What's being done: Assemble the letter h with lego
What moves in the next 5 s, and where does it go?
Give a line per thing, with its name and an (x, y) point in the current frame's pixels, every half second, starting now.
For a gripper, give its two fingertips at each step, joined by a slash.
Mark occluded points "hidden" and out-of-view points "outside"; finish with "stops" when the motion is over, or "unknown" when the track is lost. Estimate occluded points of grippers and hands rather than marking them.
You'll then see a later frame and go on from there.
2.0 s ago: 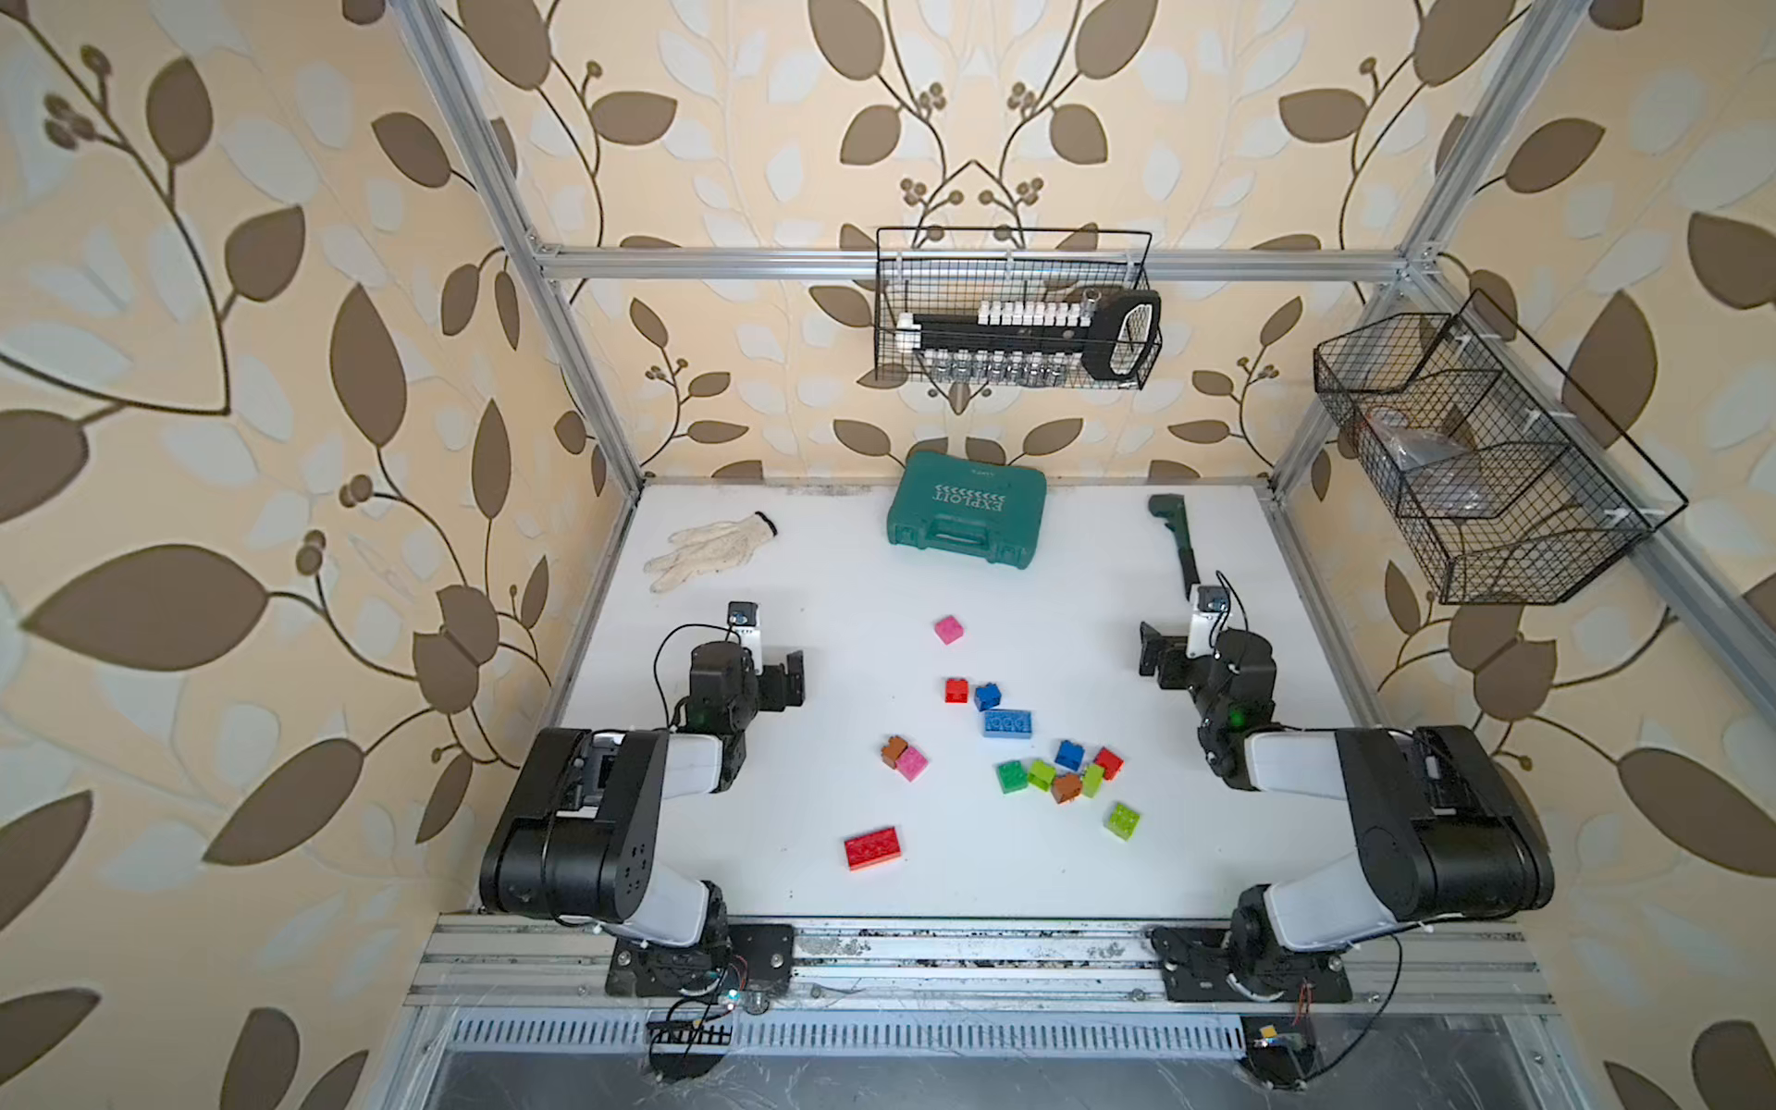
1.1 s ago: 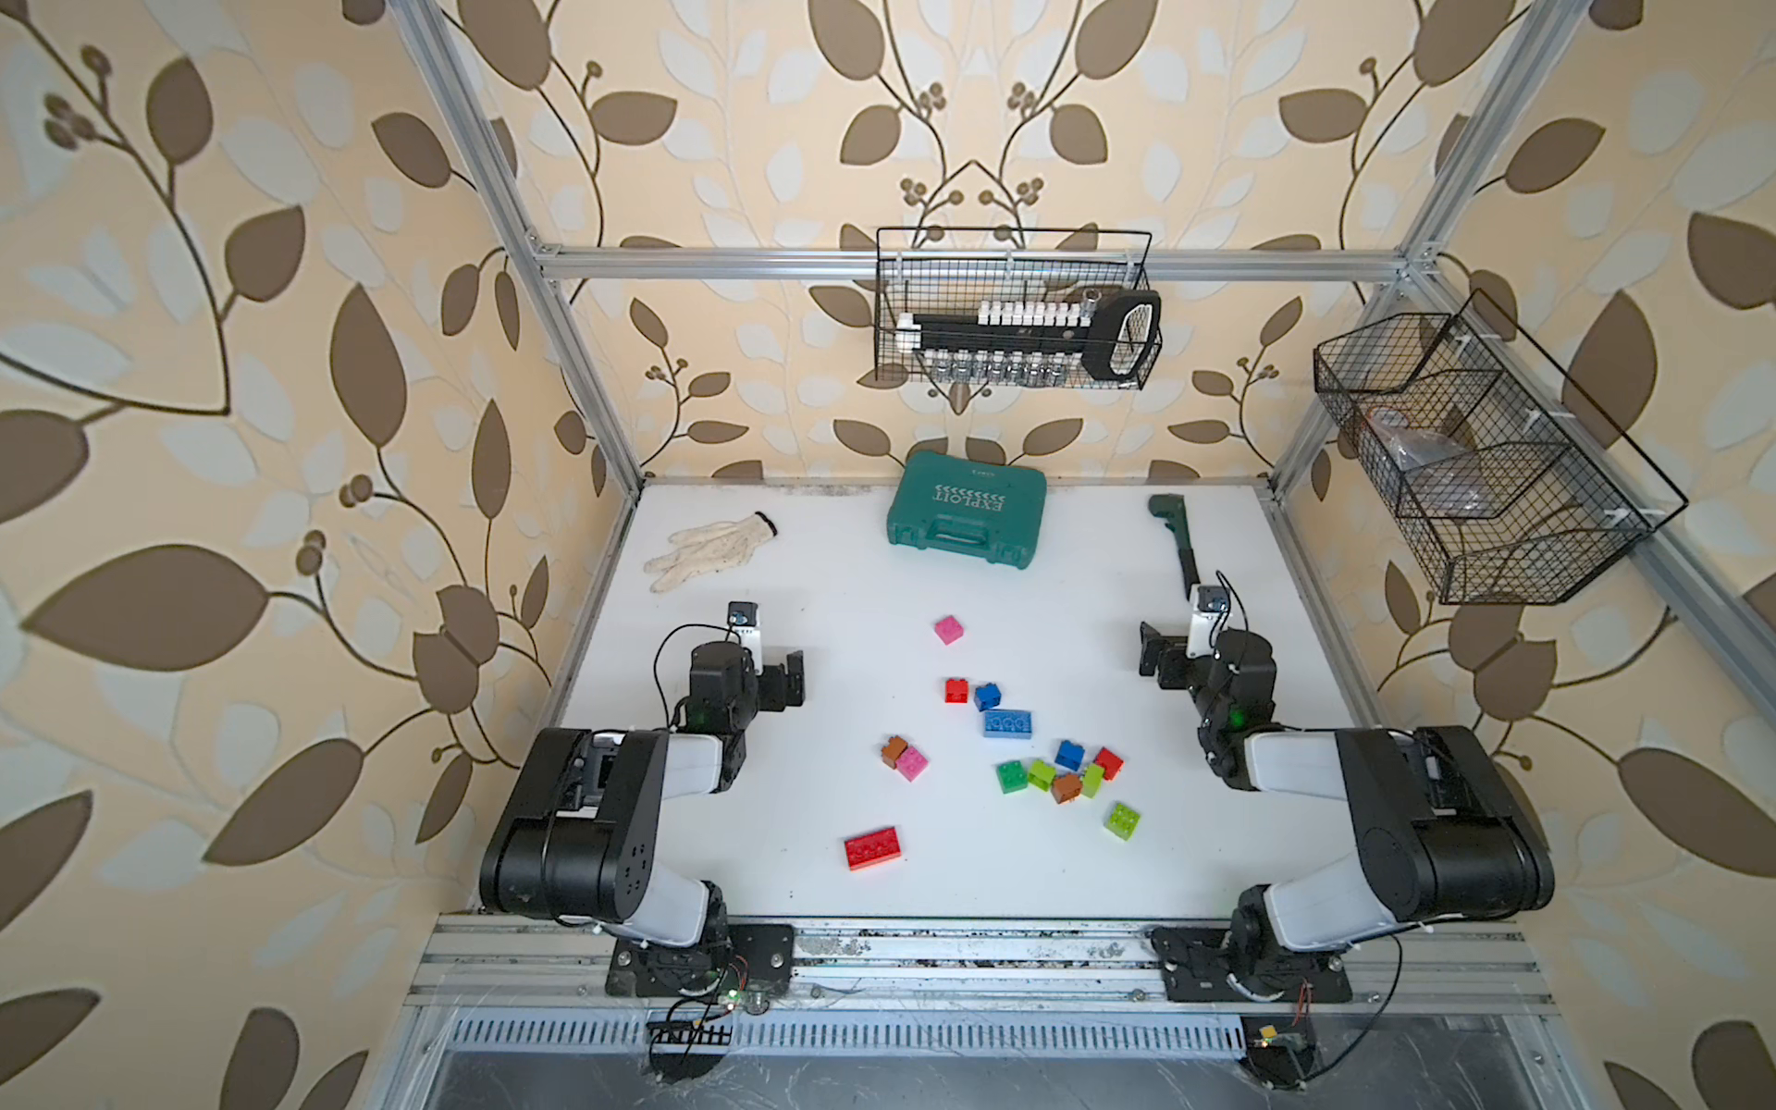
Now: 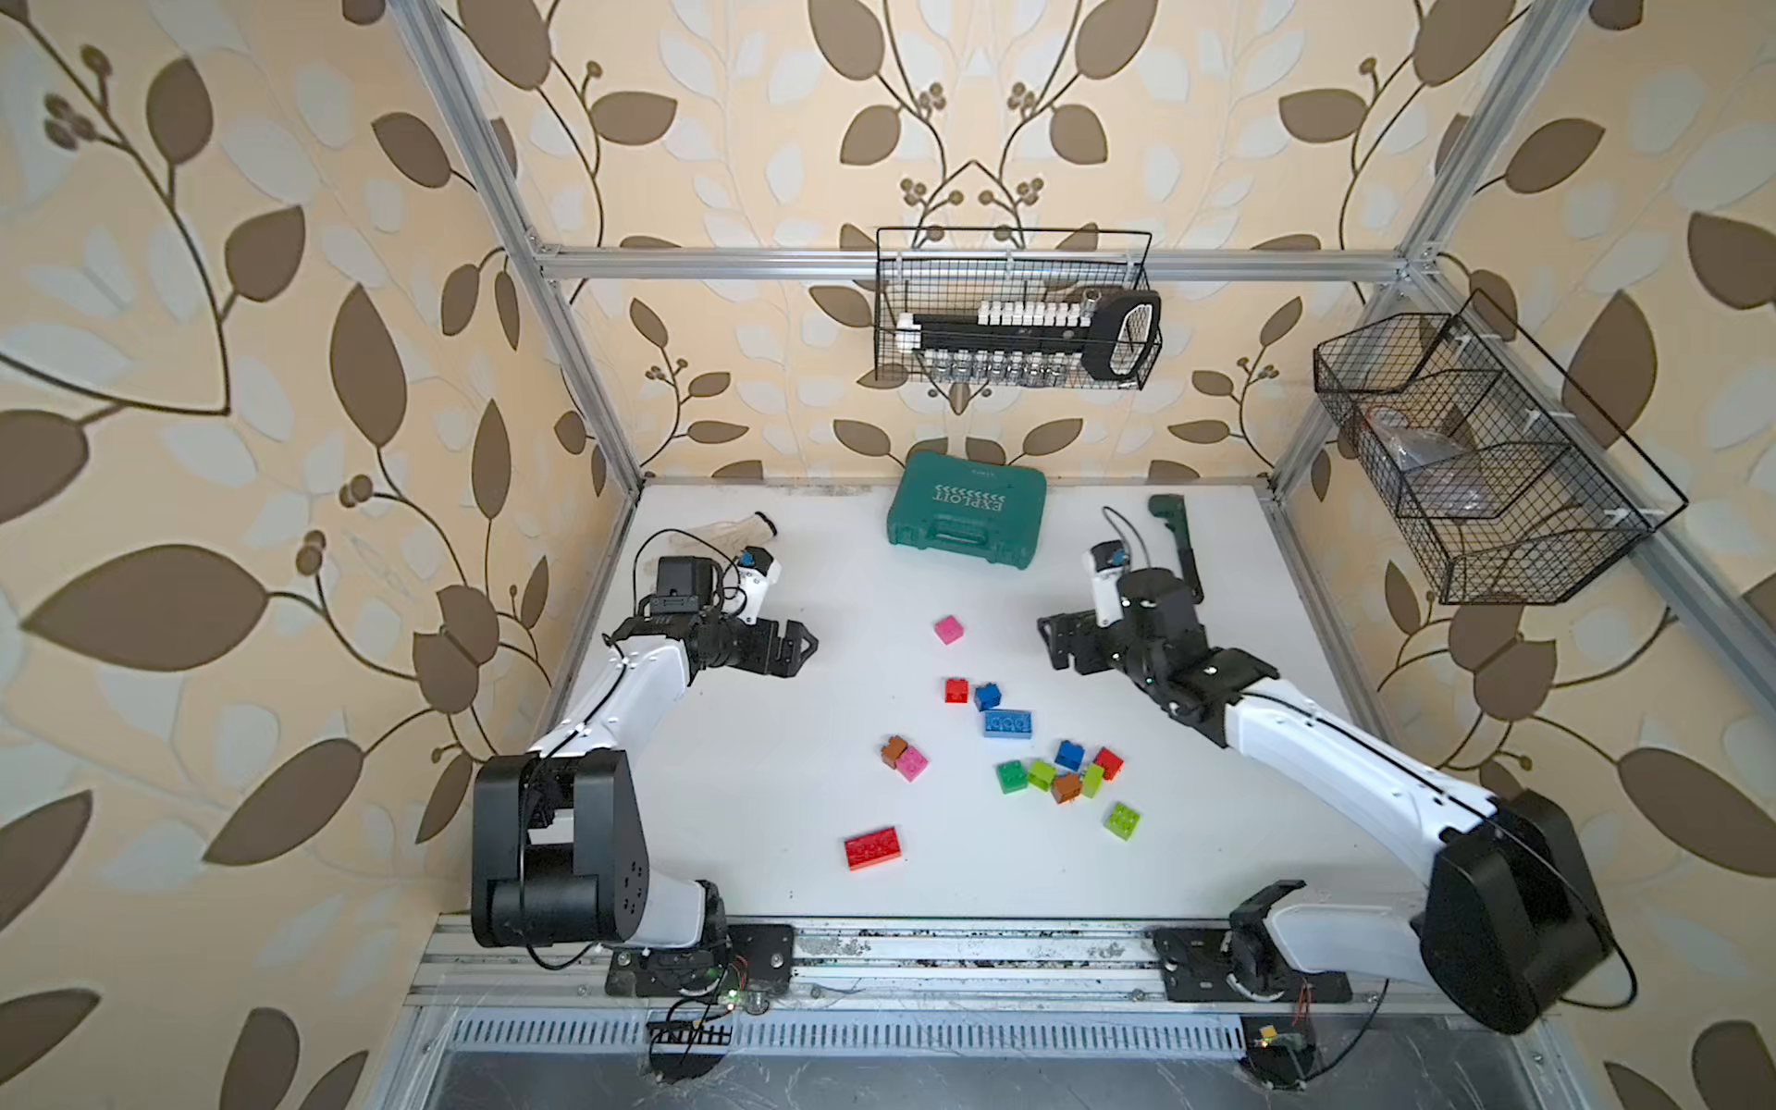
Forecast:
small pink brick: (949, 627) hidden hidden hidden hidden (1030, 669) (1030, 669) (1030, 669) hidden (1030, 669) (1030, 669)
robot's right gripper: (1039, 625)/(1100, 613) (932, 625)/(976, 608) (935, 633)/(963, 622) (964, 631)/(982, 628) (1019, 660)/(1044, 661) (963, 668)/(996, 654) (901, 772)/(929, 743) (906, 770)/(923, 753) (961, 730)/(978, 720) (1041, 673)/(1059, 675) (1027, 657)/(1044, 659)

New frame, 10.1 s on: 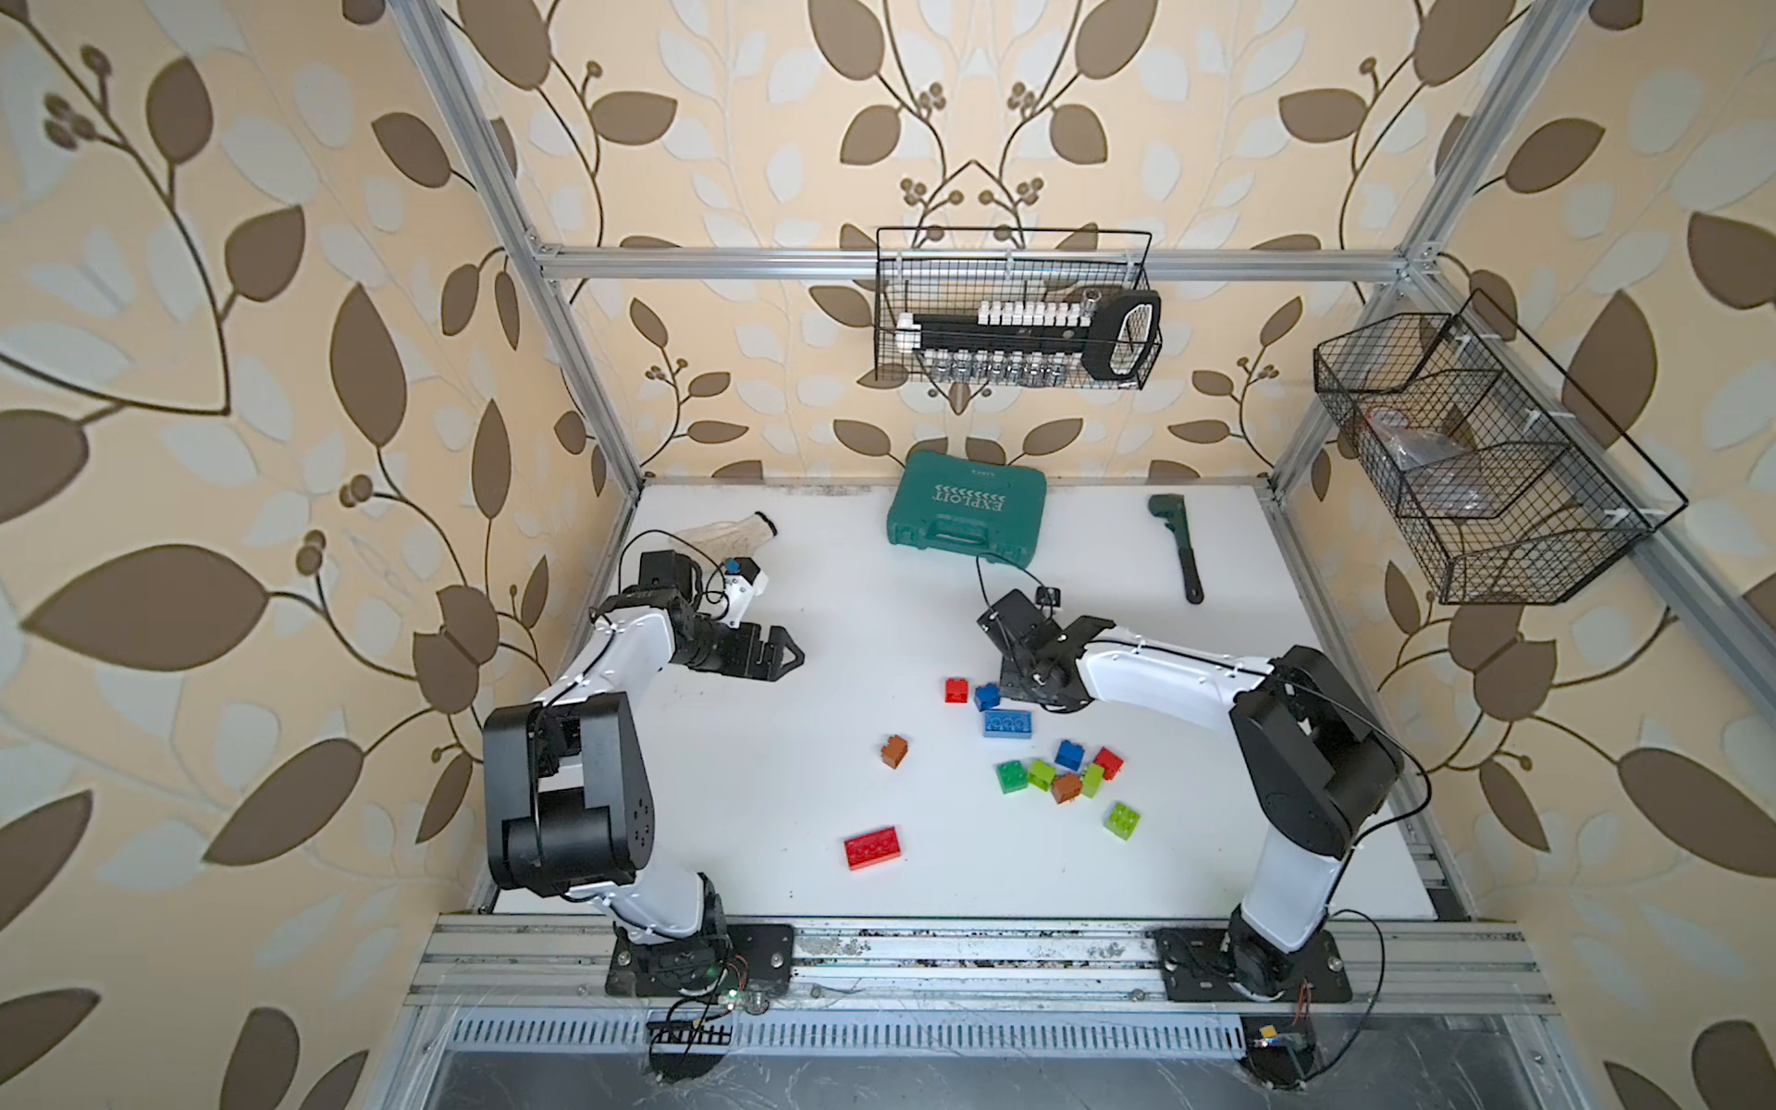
robot's left gripper: (749, 654)/(801, 659) (749, 655)/(801, 660) (749, 655)/(801, 660) (749, 655)/(801, 660) (750, 654)/(801, 659) (754, 655)/(804, 659) (761, 649)/(808, 652) (803, 643)/(835, 636) (872, 669)/(890, 650) (885, 692)/(905, 684) (893, 697)/(910, 692)
robot's right gripper: (1024, 680)/(1042, 683) (1025, 685)/(1043, 686) (1026, 672)/(1043, 673) (1027, 675)/(1059, 672) (1007, 665)/(1041, 656) (885, 778)/(915, 746) (876, 756)/(892, 740) (893, 719)/(907, 704) (883, 711)/(896, 694) (884, 704)/(897, 685) (886, 696)/(901, 675)

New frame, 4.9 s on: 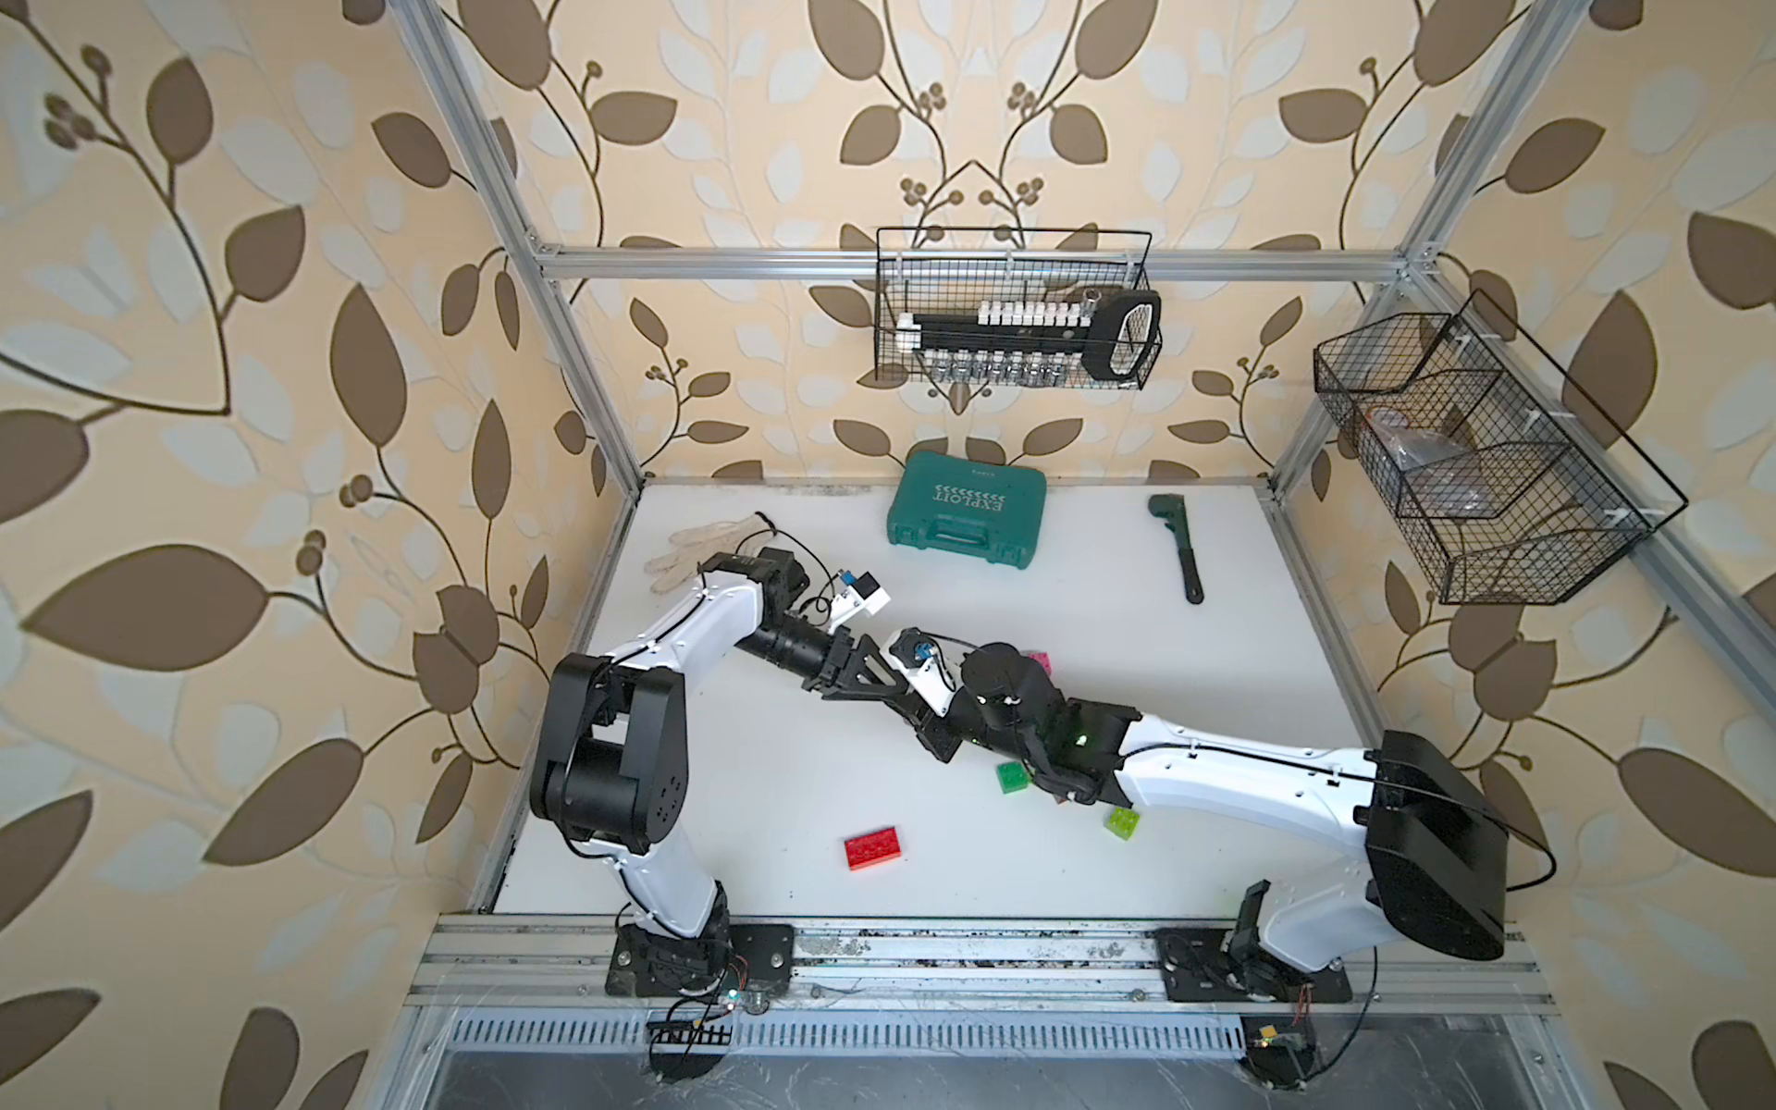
small orange brick: hidden (874, 783) (869, 783) hidden hidden hidden (875, 699) (876, 682) (871, 669) (863, 658) (857, 655)
robot's left gripper: (890, 697)/(908, 691) (879, 687)/(903, 683) (807, 688)/(839, 680) (789, 691)/(823, 682) (787, 689)/(823, 682) (794, 674)/(829, 665) (868, 658)/(886, 651) (879, 660)/(885, 654) (881, 663)/(883, 659) stops
robot's right gripper: (887, 695)/(902, 674) (896, 695)/(914, 671) (870, 785)/(892, 754) (870, 800)/(888, 775) (863, 789)/(880, 767) (868, 752)/(879, 736) (871, 697)/(880, 676) (872, 687)/(880, 664) (866, 673)/(874, 650) (855, 667)/(863, 643) (886, 706)/(898, 665)

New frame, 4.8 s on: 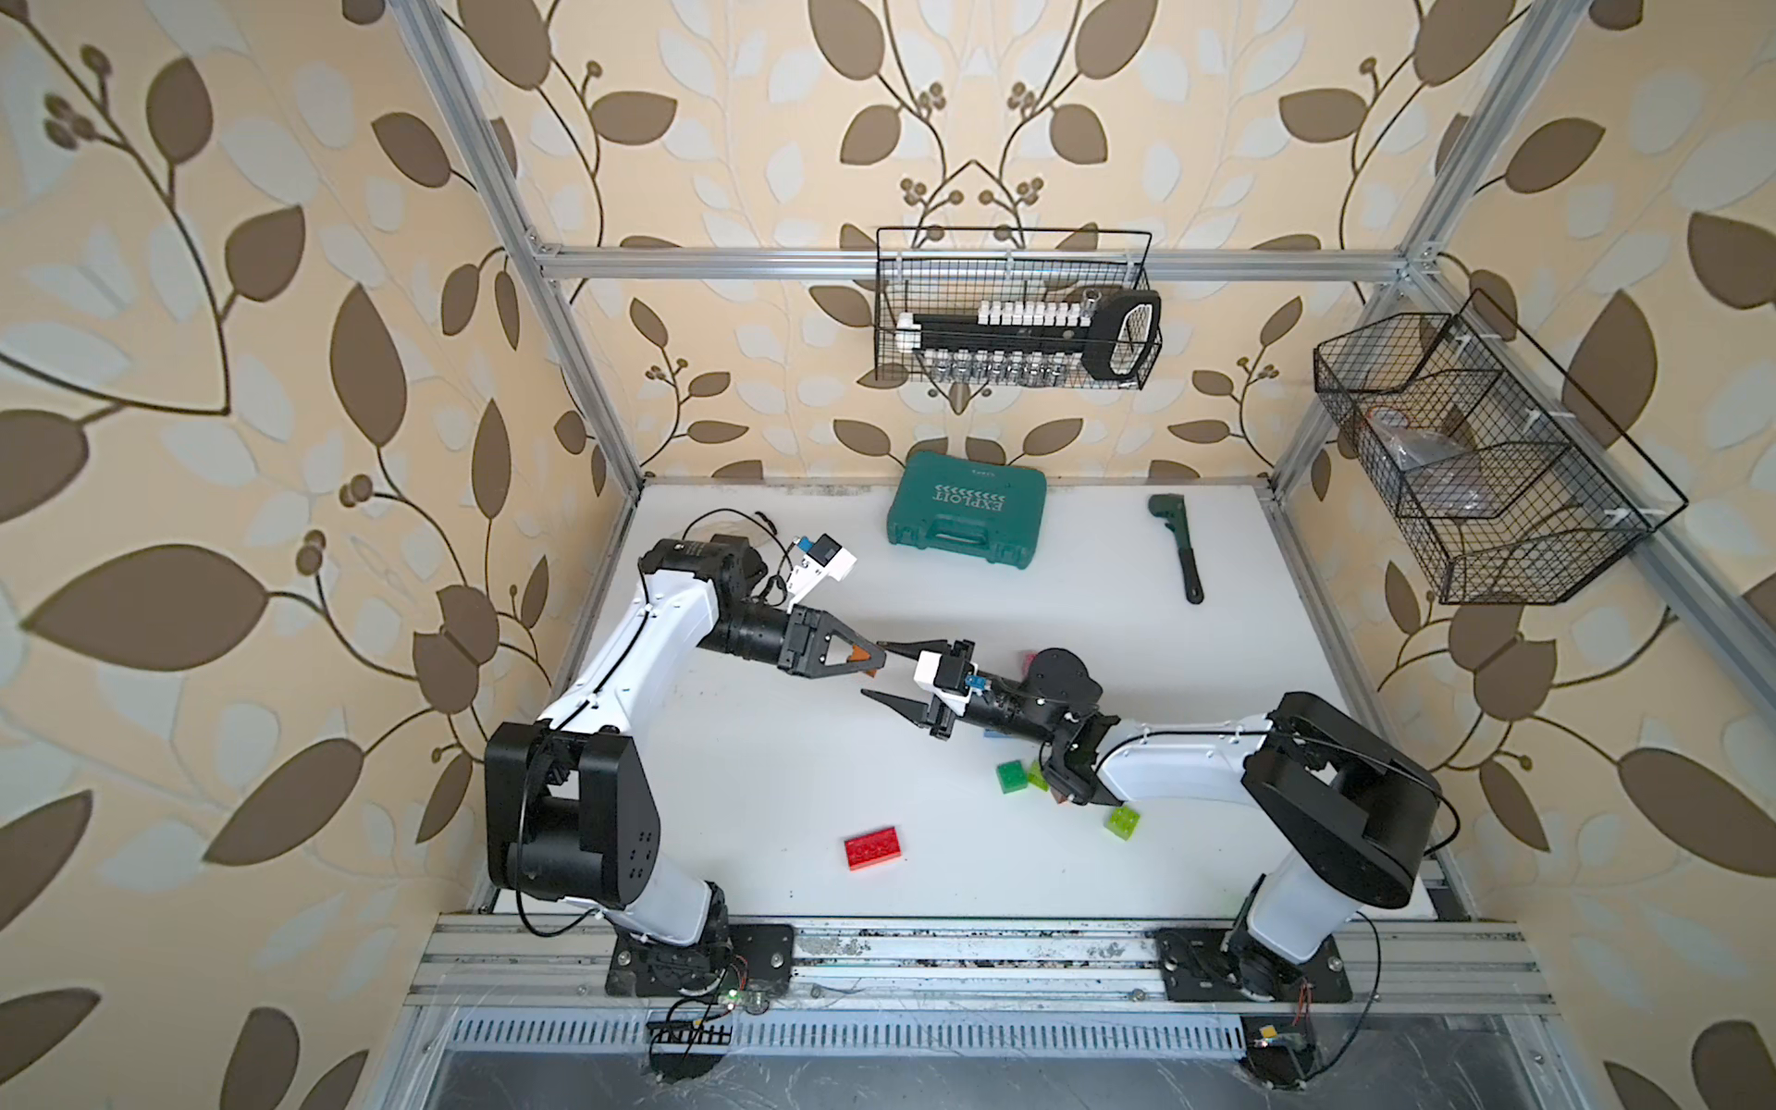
small orange brick: (857, 655) hidden hidden hidden (877, 713) stops
small red brick: hidden hidden (955, 688) (955, 688) hidden hidden hidden (885, 685) (877, 677) (876, 679) (879, 702)
robot's left gripper: (881, 663)/(884, 661) (848, 695)/(866, 705) (870, 705)/(881, 726) (864, 697)/(890, 748) (818, 672)/(864, 703) (819, 670)/(866, 688) (857, 659)/(893, 653) (873, 678)/(897, 667) (884, 688)/(903, 684) (886, 690)/(898, 689) (878, 698)/(891, 711)
robot's right gripper: (865, 688)/(877, 648) (928, 692)/(949, 659) (1019, 655)/(1053, 651) (976, 678)/(1009, 675) (939, 685)/(971, 684) (944, 695)/(965, 693) (905, 706)/(918, 691) (877, 690)/(888, 671) (878, 689)/(888, 670) (875, 698)/(891, 667) (939, 693)/(963, 662)

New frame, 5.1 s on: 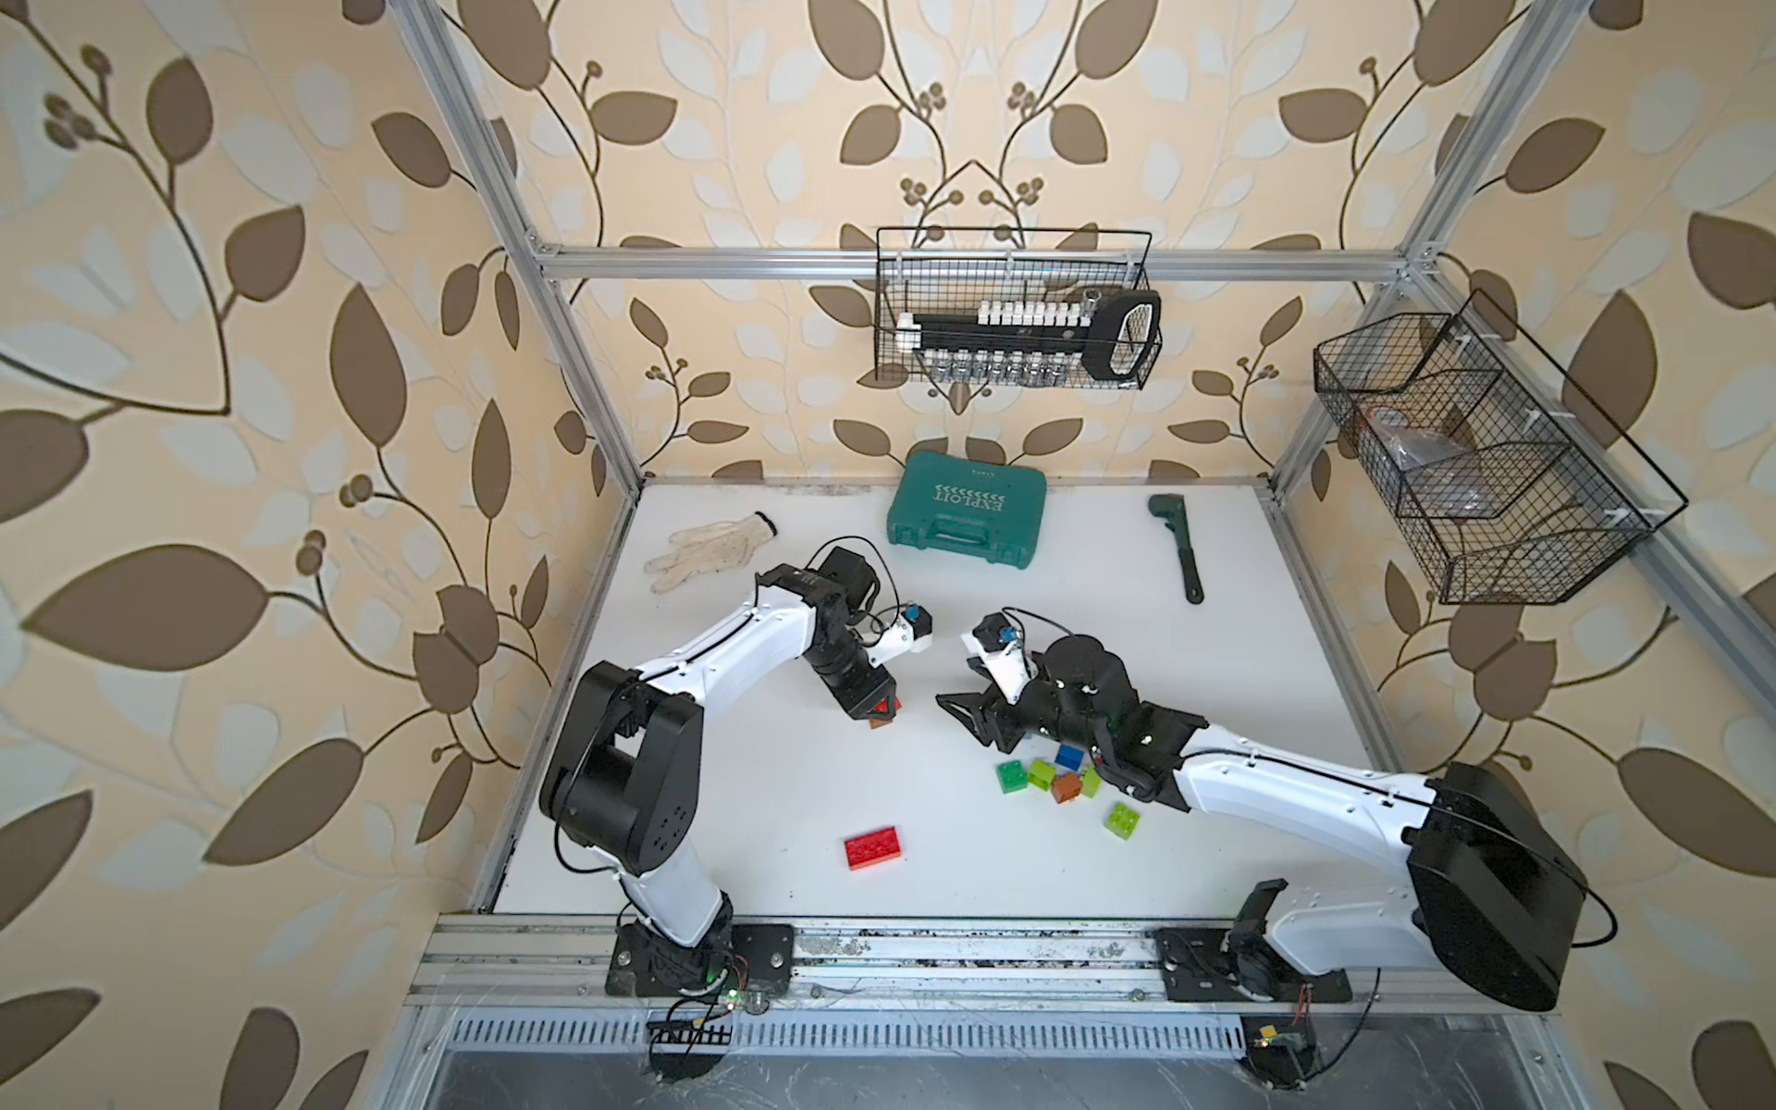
robot's left gripper: (876, 700)/(888, 715) (869, 696)/(880, 712) (871, 696)/(881, 714) (870, 701)/(879, 719) (871, 705)/(879, 723) (876, 708)/(882, 728) (881, 707)/(887, 728) (881, 706)/(896, 742) (854, 651)/(890, 681) (844, 649)/(882, 662) (846, 650)/(885, 657)
robot's right gripper: (941, 698)/(967, 666) (947, 705)/(980, 673) (950, 701)/(985, 669) (954, 701)/(989, 669) (952, 700)/(988, 669) (979, 678)/(1018, 658) (983, 688)/(1023, 671) (998, 687)/(1040, 674) (980, 682)/(1019, 676) (979, 714)/(1010, 699) (976, 705)/(991, 695)

